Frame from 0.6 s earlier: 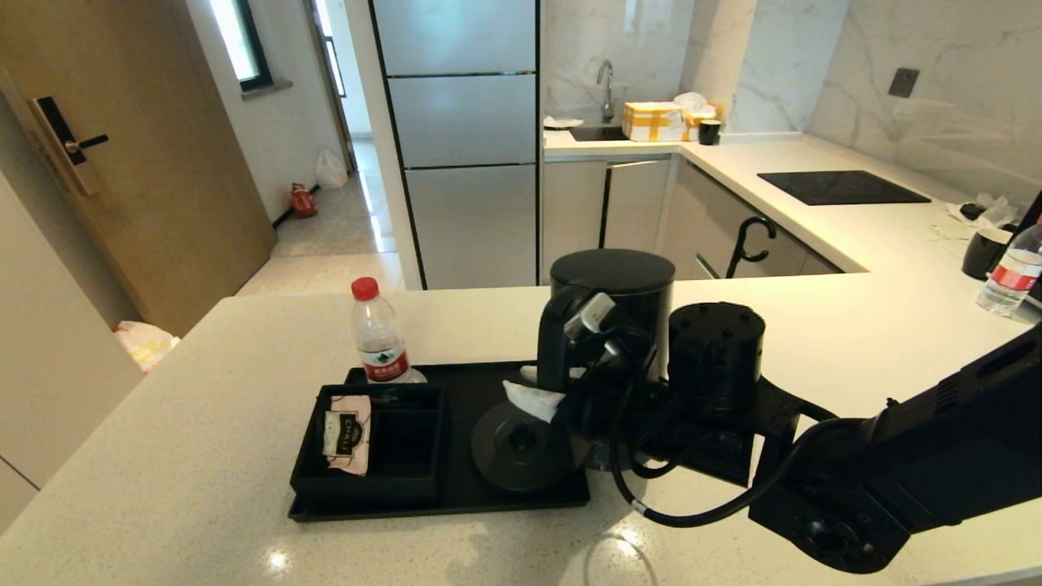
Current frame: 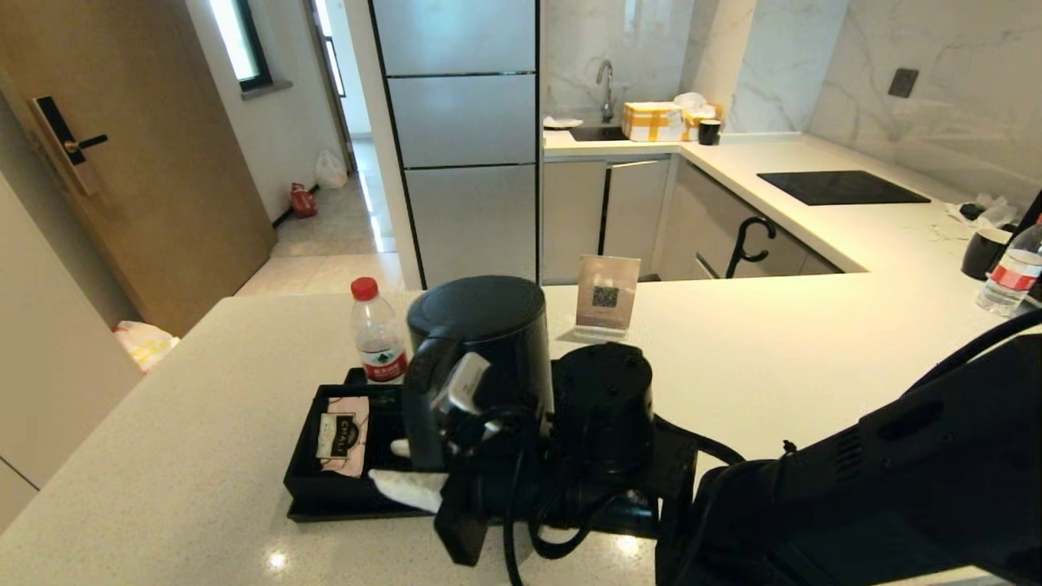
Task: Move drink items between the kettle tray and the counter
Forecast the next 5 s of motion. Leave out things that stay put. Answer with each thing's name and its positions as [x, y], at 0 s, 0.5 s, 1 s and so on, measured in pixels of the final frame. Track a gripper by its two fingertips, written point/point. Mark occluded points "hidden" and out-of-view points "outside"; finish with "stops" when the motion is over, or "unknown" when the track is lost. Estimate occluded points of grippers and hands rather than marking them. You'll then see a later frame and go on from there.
black electric kettle: [480, 394] [492, 383] [503, 371] [508, 378] [513, 384] stops
robot's right gripper: [371, 483]/[386, 458] [377, 474]/[391, 450] [417, 441]/[429, 421] [426, 447]/[438, 428] [428, 474]/[438, 454] [432, 481]/[442, 461] [433, 481]/[444, 461] [423, 505]/[453, 447] [428, 523]/[468, 441] [453, 528]/[497, 432] [520, 449]/[564, 372]

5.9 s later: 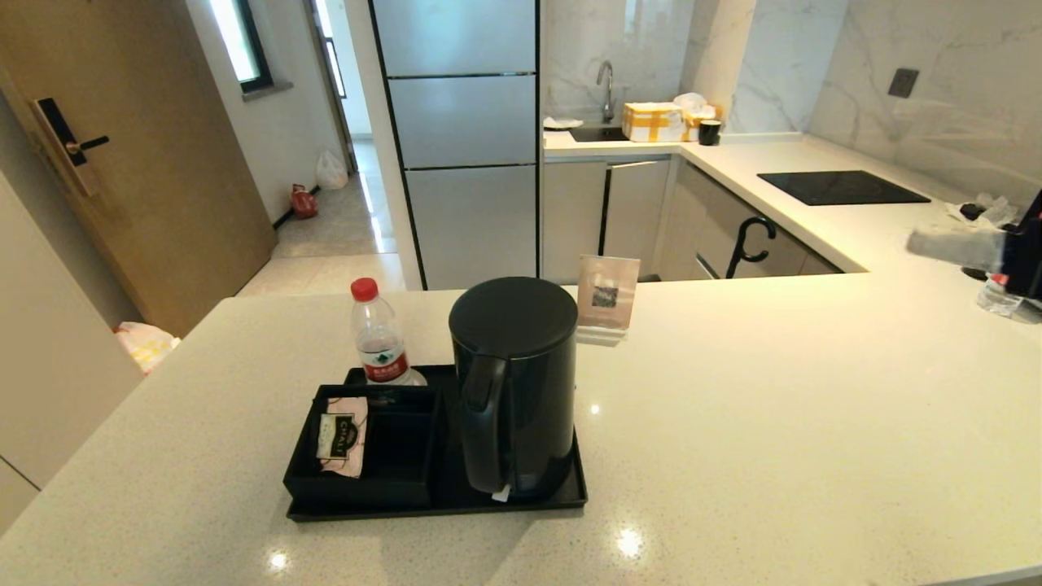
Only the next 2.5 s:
robot's right gripper: [888, 250]/[946, 258] outside outside outside outside outside

